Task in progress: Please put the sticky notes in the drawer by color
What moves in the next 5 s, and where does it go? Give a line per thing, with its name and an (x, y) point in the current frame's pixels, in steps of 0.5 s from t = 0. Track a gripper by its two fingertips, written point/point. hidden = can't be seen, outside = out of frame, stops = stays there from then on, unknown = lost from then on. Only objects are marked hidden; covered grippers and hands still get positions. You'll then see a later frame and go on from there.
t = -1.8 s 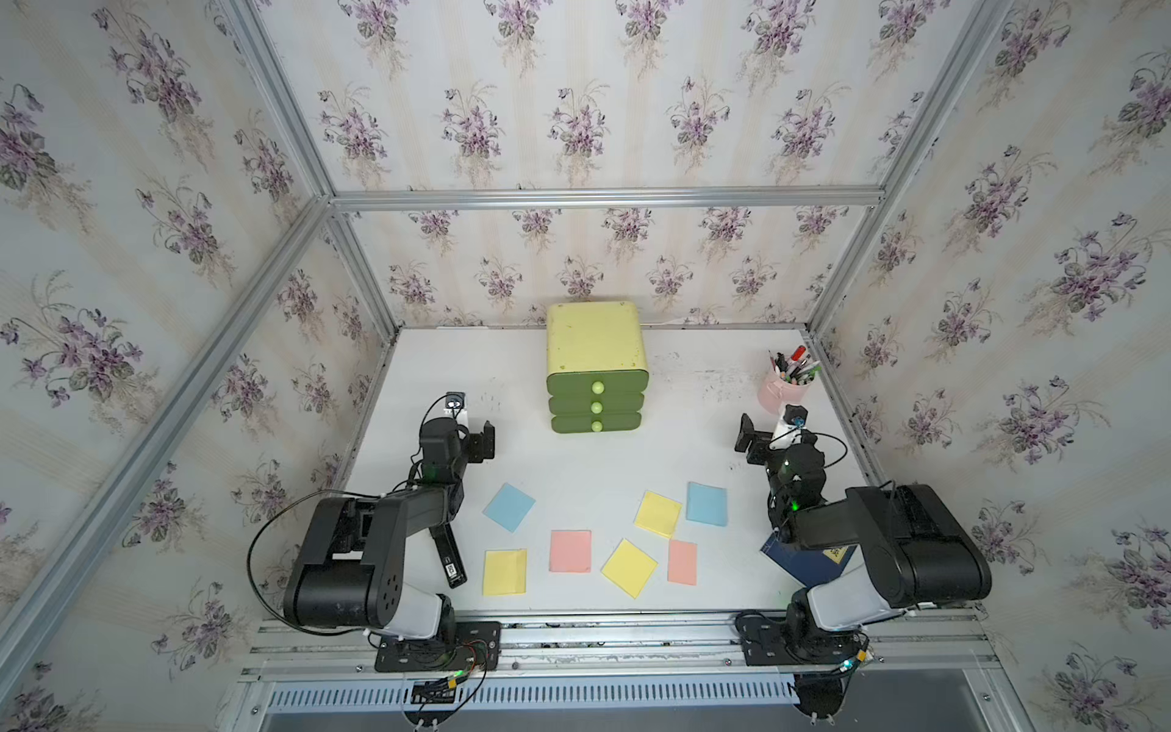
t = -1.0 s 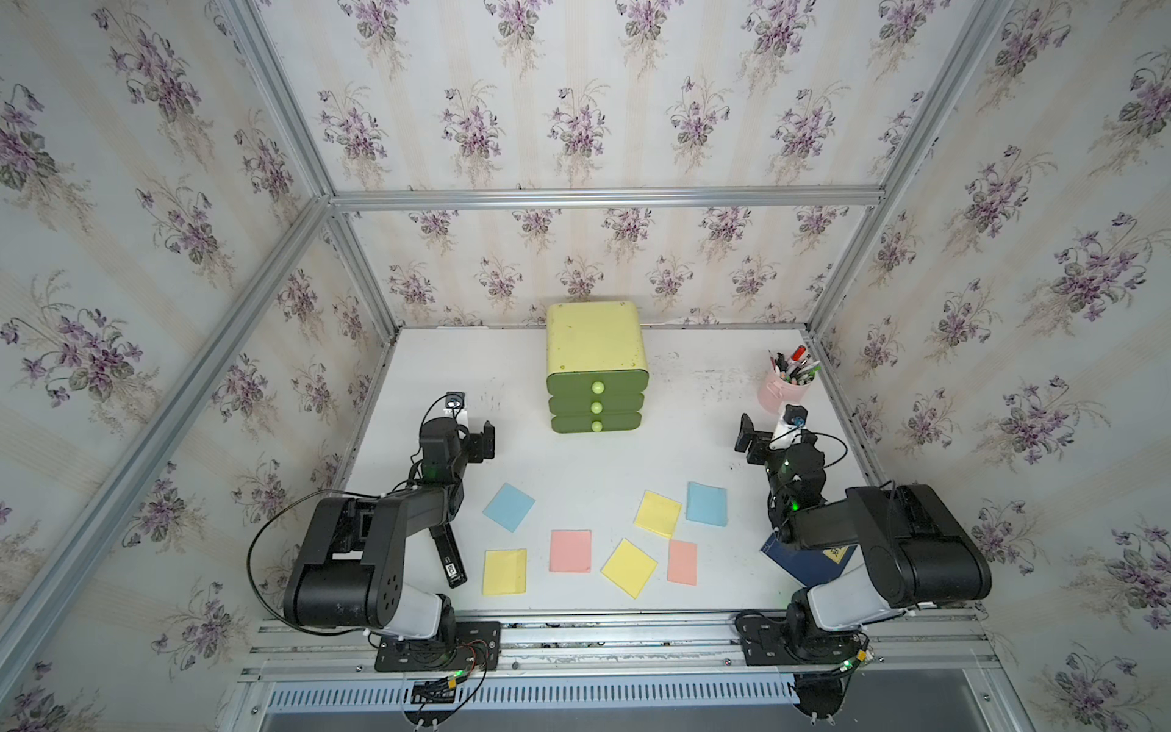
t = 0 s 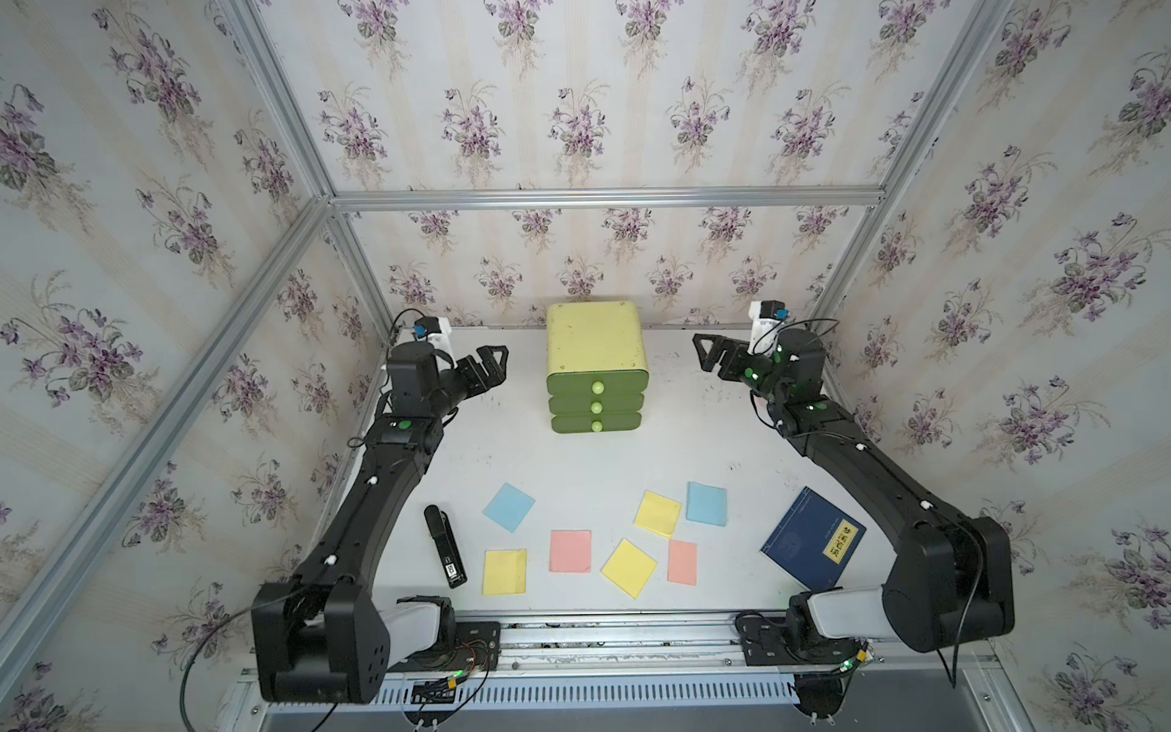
robot's left gripper: (469, 364)/(506, 349) (535, 353)/(567, 338) (561, 359)/(588, 350) (547, 358)/(579, 346) (546, 433)/(567, 412) (587, 437)/(600, 418) (604, 417)/(612, 402) (612, 409)/(617, 398) stops
robot's right gripper: (696, 336)/(730, 342) (631, 331)/(659, 340) (631, 345)/(651, 352) (639, 357)/(660, 363) (651, 322)/(672, 330) (644, 322)/(664, 329) stops

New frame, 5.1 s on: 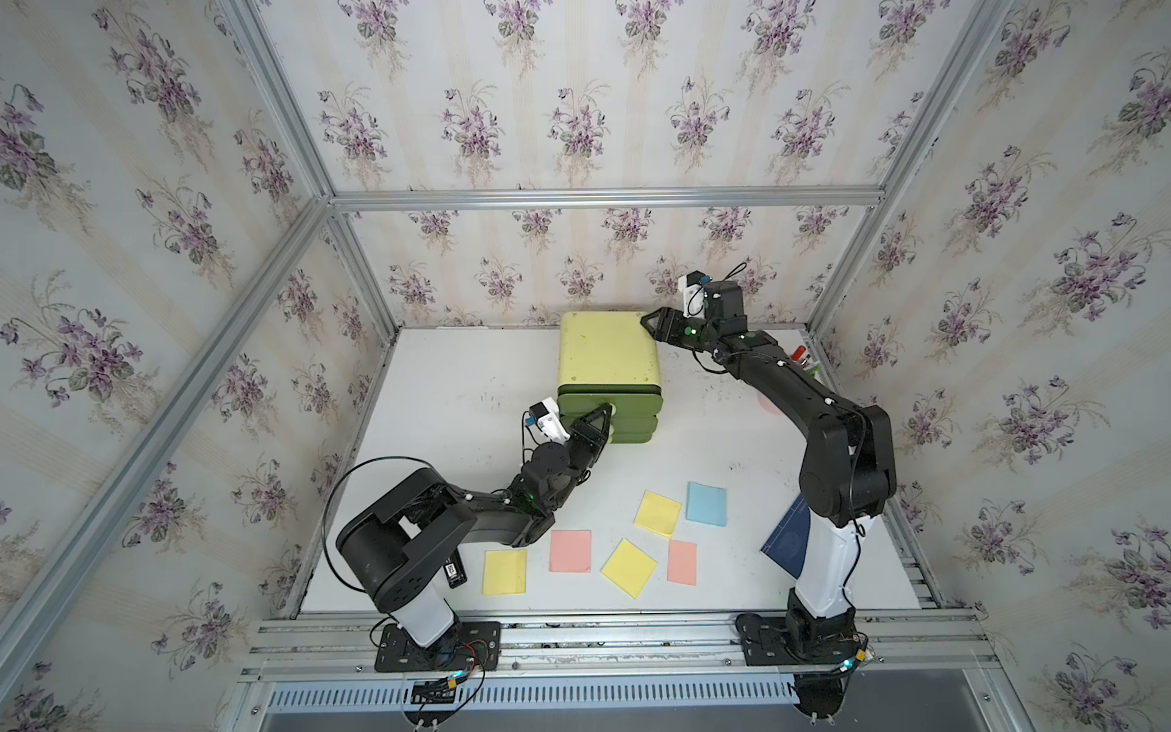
robot's left gripper: (609, 411)/(610, 407) (605, 425)/(607, 421) (609, 443)/(611, 439) (596, 457)/(606, 442) (573, 460)/(592, 444) (545, 503)/(576, 493) (528, 520)/(565, 514) (515, 536)/(558, 532) (532, 537)/(578, 537) (523, 521)/(571, 522) (519, 519)/(567, 520)
robot's right gripper: (641, 322)/(661, 328) (642, 322)/(661, 328) (644, 321)/(664, 329) (644, 317)/(668, 327) (684, 372)/(706, 382) (660, 450)/(678, 458) (647, 423)/(664, 432) (663, 435)/(683, 443) (703, 475)/(733, 484) (693, 498)/(731, 507) (687, 503)/(724, 509)

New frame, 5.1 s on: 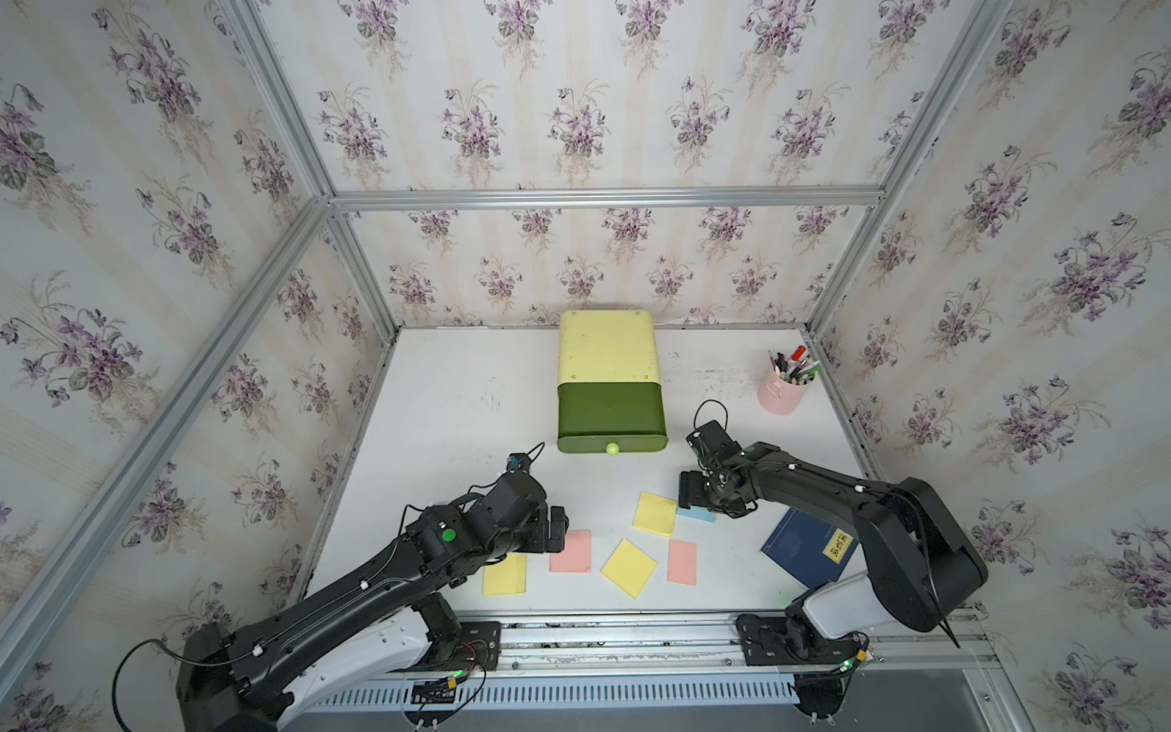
blue sticky note pad: (699, 501) (699, 499) (701, 497) (701, 490) (685, 450) (655, 403) (645, 408) (634, 413) stops
robot's left gripper: (519, 521)/(567, 522) (521, 524)/(569, 525) (523, 524)/(571, 526) (528, 517)/(576, 522) (528, 510)/(575, 515) (504, 501)/(555, 503) (486, 510)/(538, 511) (483, 514)/(536, 514) (477, 529)/(528, 521) (491, 524)/(536, 507) (491, 524)/(534, 507)
robot's right gripper: (682, 501)/(719, 506) (679, 497)/(720, 503) (683, 504)/(720, 507) (683, 495)/(715, 497) (691, 451)/(726, 454) (643, 404)/(679, 405) (620, 415)/(657, 414) (616, 416)/(657, 415) (617, 410)/(659, 409) (665, 405)/(707, 409) (689, 415)/(730, 420)

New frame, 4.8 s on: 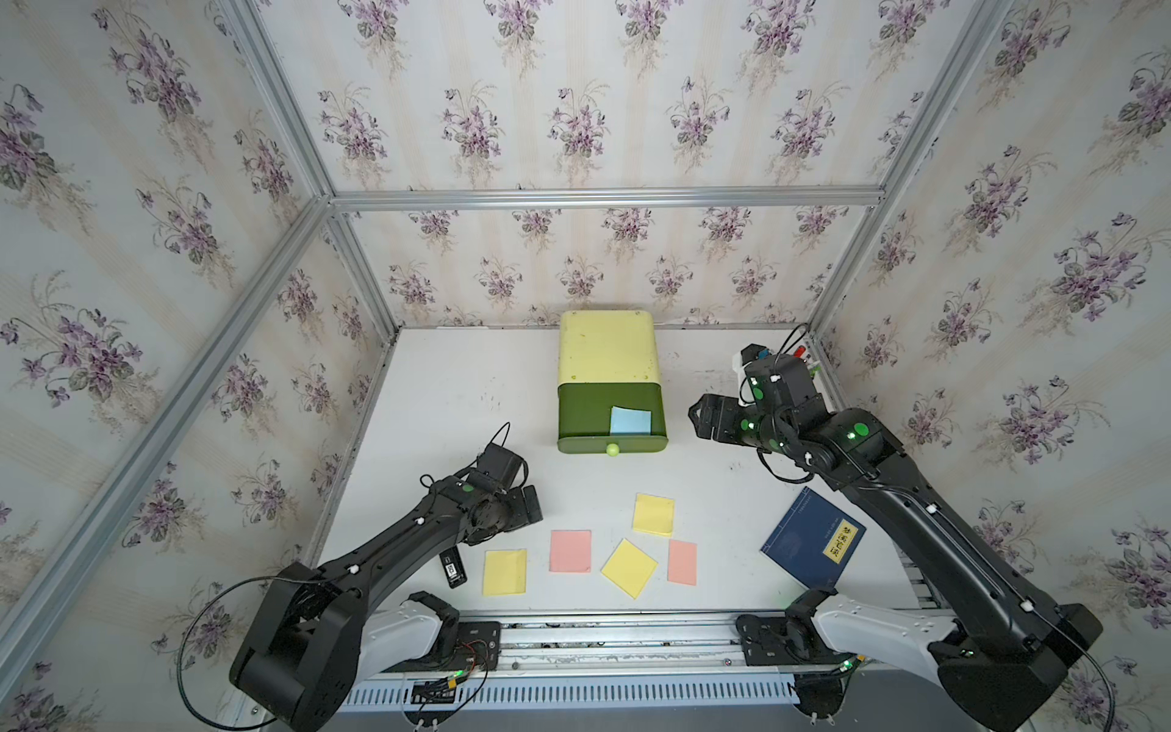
blue sticky note pad: hidden (518, 501) (513, 501) (517, 500) (514, 502) (510, 490) (519, 449) (560, 430) (583, 419) stops
robot's left gripper: (491, 527)/(536, 511) (497, 506)/(539, 491) (490, 507)/(535, 499) (498, 508)/(540, 503) (505, 503)/(534, 501) (502, 492)/(529, 489) (515, 439)/(545, 438) (567, 414)/(597, 417) (570, 417)/(600, 420) (563, 417)/(604, 422) (565, 406)/(615, 410)
robot's right gripper: (690, 412)/(731, 418) (698, 412)/(738, 418) (701, 422)/(740, 429) (700, 432)/(738, 437) (697, 441)/(733, 447) (687, 452)/(717, 457) (678, 455)/(703, 458) (681, 445)/(707, 450) (680, 447)/(707, 452) (678, 446)/(704, 452) (668, 449)/(687, 453)

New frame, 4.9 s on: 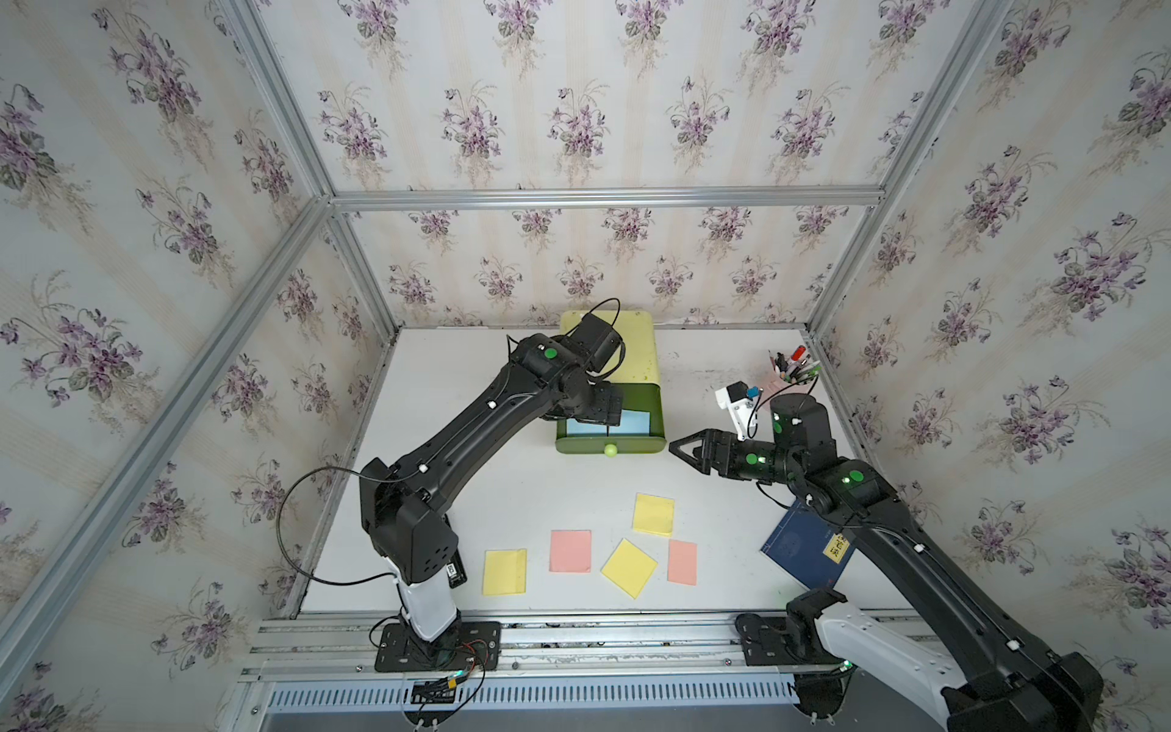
green drawer with round knob: (609, 417) (609, 417) (609, 417) (611, 415) (610, 403) (609, 393) stops
robot's left gripper: (565, 409)/(613, 414) (549, 392)/(597, 390) (546, 374)/(585, 374) (555, 375)/(589, 375) (555, 375)/(589, 375) (548, 368)/(583, 367) (552, 412)/(583, 398) (581, 451)/(600, 428) (585, 442)/(598, 421) (595, 443)/(604, 425) (602, 434)/(609, 419)
robot's right gripper: (670, 447)/(693, 452) (650, 458)/(665, 457) (622, 465)/(642, 460) (613, 444)/(634, 439) (599, 416)/(623, 411) (593, 397)/(619, 391) (599, 390)/(626, 383) (651, 337)/(679, 340) (642, 325)/(665, 329) (640, 333)/(658, 337) (637, 337)/(655, 340)

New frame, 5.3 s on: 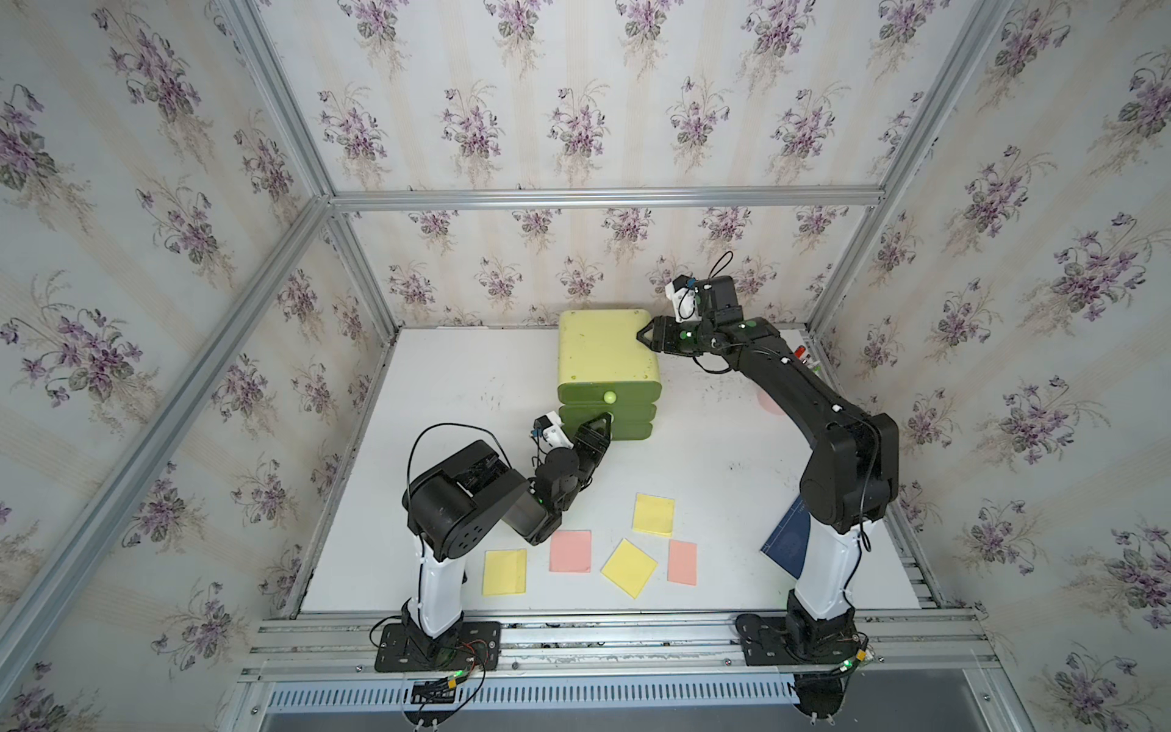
robot's left gripper: (604, 428)/(610, 416) (606, 420)/(611, 412) (608, 420)/(610, 416) (609, 433)/(611, 429) (606, 456)/(609, 452) (606, 468)/(612, 460) (597, 482)/(610, 466) (567, 493)/(591, 479) (530, 534)/(573, 532) (547, 538)/(591, 538) (543, 540)/(587, 539)
robot's right gripper: (637, 337)/(656, 340) (638, 339)/(657, 341) (638, 341)/(657, 344) (638, 340)/(657, 343) (638, 341)/(658, 344) (638, 341)/(658, 344) (639, 333)/(664, 337) (675, 386)/(703, 389) (680, 520)/(712, 522) (646, 519)/(683, 520) (634, 520)/(679, 518)

